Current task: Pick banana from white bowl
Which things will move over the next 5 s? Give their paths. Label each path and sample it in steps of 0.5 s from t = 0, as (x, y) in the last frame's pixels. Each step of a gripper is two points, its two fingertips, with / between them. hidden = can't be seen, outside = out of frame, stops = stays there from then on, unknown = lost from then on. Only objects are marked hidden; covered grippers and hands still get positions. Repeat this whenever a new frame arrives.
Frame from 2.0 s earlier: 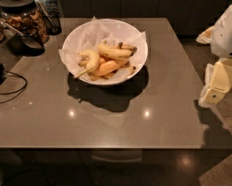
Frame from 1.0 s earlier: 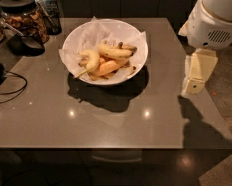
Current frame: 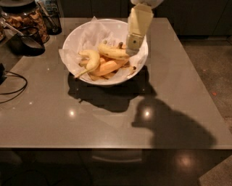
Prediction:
robot gripper: (131, 54)/(132, 3) (128, 54)/(130, 9) (124, 55)/(128, 15) (120, 56)/(125, 20) (115, 57)/(119, 24) (110, 57)/(114, 27) (107, 57)/(110, 28) (109, 57)/(111, 31) (110, 58)/(112, 34) (110, 60)/(112, 39) (111, 61)/(113, 43)

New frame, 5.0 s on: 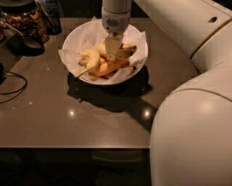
yellow banana with dark tip: (114, 52) (114, 51) (114, 50) (115, 47) (115, 37) (116, 33) (117, 31) (122, 37) (130, 50) (133, 58) (137, 66)
robot gripper: (111, 61)/(113, 43) (112, 59)/(113, 46) (112, 59)/(113, 48) (113, 56)/(114, 45) (116, 47)/(116, 35) (117, 43)/(117, 30) (118, 41)/(119, 29) (125, 49)/(125, 35) (133, 63)/(132, 47) (138, 73)/(136, 54) (143, 83)/(141, 61)

